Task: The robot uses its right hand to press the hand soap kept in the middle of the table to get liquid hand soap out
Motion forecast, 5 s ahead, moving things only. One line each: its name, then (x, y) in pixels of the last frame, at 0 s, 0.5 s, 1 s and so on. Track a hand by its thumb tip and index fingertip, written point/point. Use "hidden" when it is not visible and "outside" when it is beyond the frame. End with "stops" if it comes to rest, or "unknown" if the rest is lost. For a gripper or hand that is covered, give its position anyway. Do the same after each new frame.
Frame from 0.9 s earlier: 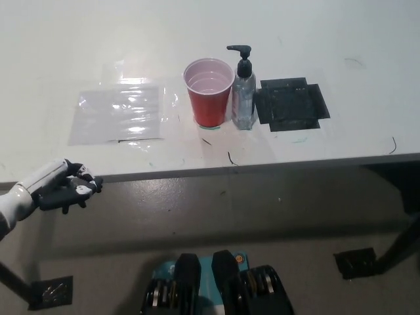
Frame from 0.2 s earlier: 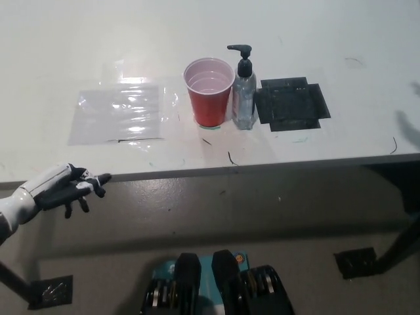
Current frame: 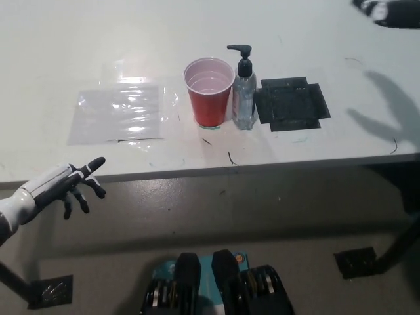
left robot hand: (103, 159)/(103, 196) (106, 162)/(104, 198) (110, 162)/(106, 199) (115, 161)/(110, 199) (117, 156)/(112, 195) (120, 144)/(112, 183) (121, 137)/(113, 174) (122, 131)/(113, 169) (121, 124)/(112, 164) (119, 123)/(111, 163) (117, 137)/(108, 177)
right robot hand: (354, 2)/(394, 0) (285, 30)/(295, 0) (233, 67)/(221, 0) (216, 97)/(197, 23) (225, 106)/(200, 36) (226, 110)/(200, 41) (225, 113)/(198, 46) (226, 113)/(199, 47) (222, 112)/(196, 46) (221, 113)/(195, 45) (248, 97)/(209, 27)

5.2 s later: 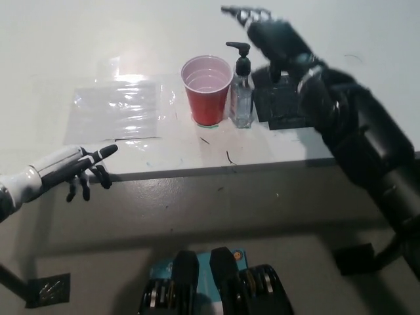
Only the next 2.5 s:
left robot hand: (116, 148)/(107, 187) (114, 161)/(106, 201) (111, 171)/(104, 210) (103, 173)/(98, 211) stops
right robot hand: (273, 80)/(222, 9) (243, 31)/(240, 0) (338, 51)/(358, 0) (389, 136)/(410, 112) outside outside

